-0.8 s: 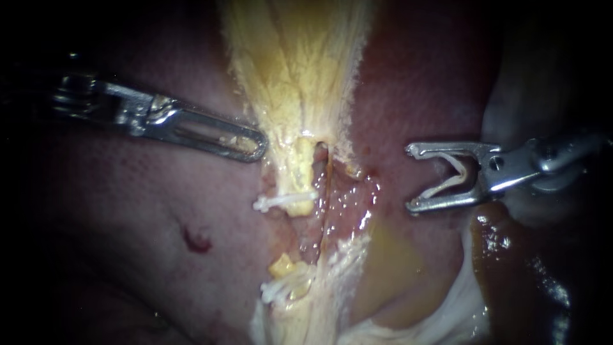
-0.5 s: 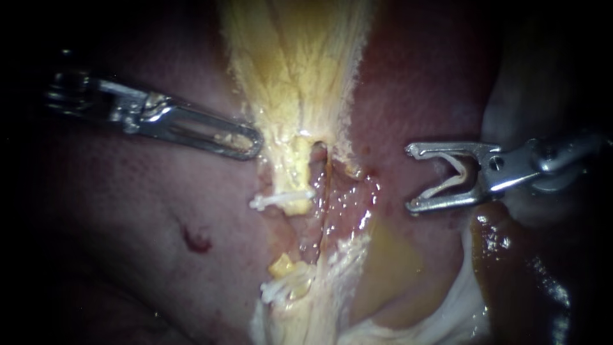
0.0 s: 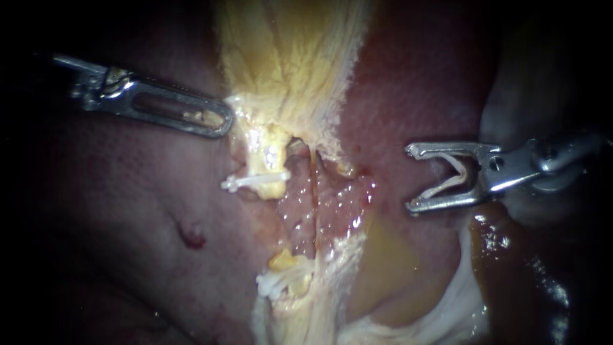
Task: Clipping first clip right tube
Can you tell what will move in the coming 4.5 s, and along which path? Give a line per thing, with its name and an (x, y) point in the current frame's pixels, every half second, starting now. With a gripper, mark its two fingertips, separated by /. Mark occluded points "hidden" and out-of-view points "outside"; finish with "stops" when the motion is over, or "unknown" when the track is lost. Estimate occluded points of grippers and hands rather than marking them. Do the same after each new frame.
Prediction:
white surgical clip: (443, 176) (411, 197) (378, 217) (349, 233) (331, 237) (321, 247) (321, 259) (324, 272) (324, 279) (327, 274)
right gripper: (407, 149)/(408, 208) (377, 171)/(376, 228) (346, 193)/(344, 248) (318, 211)/(315, 265) (300, 216)/(298, 268) (290, 230)/(289, 280) (290, 243)/(290, 293) (289, 257)/(294, 308) (288, 266)/(297, 314) (289, 263)/(300, 306)

